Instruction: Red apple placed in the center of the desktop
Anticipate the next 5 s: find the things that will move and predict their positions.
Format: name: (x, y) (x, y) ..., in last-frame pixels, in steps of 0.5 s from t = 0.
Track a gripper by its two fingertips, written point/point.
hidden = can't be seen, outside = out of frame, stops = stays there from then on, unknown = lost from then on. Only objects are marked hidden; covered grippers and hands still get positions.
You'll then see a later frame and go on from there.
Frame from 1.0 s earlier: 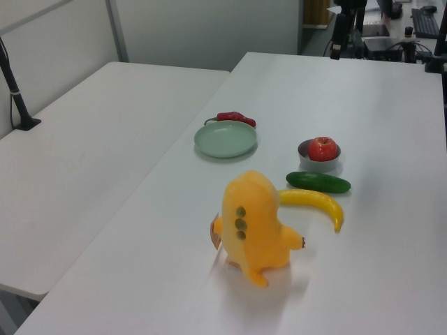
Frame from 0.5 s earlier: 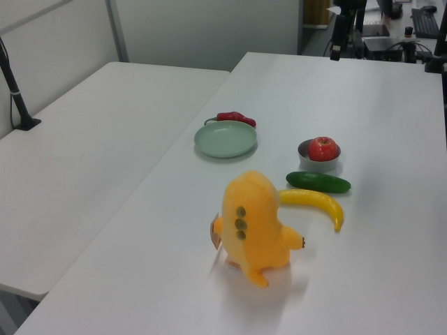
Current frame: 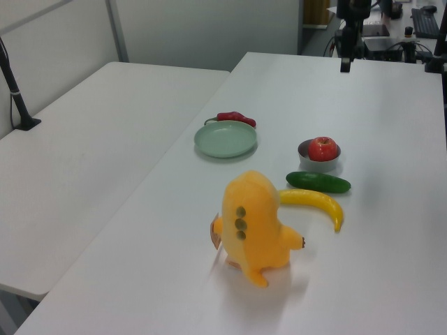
red apple: (322, 150) (322, 150) (322, 150) (322, 150) (322, 150) (322, 148) (327, 110) (325, 77) (317, 77) (301, 101) (296, 116)
gripper: (349, 63)/(345, 73) (345, 100)/(343, 111) (334, 125)/(332, 139) (321, 137)/(318, 153) (322, 143)/(320, 158) (321, 141)/(320, 155) (326, 105)/(324, 118) (329, 67)/(324, 76) (317, 76)/(313, 85) (301, 99)/(299, 109) (298, 113)/(295, 124)

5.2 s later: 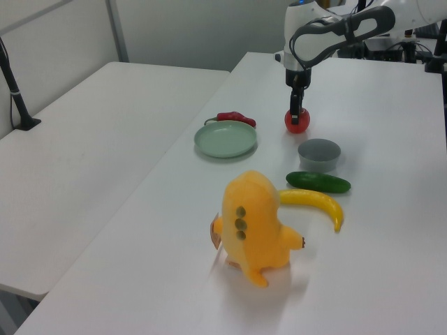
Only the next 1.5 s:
gripper: (299, 112)/(296, 124) (303, 80)/(295, 91) (341, 34)/(327, 41) (365, 32)/(353, 39)

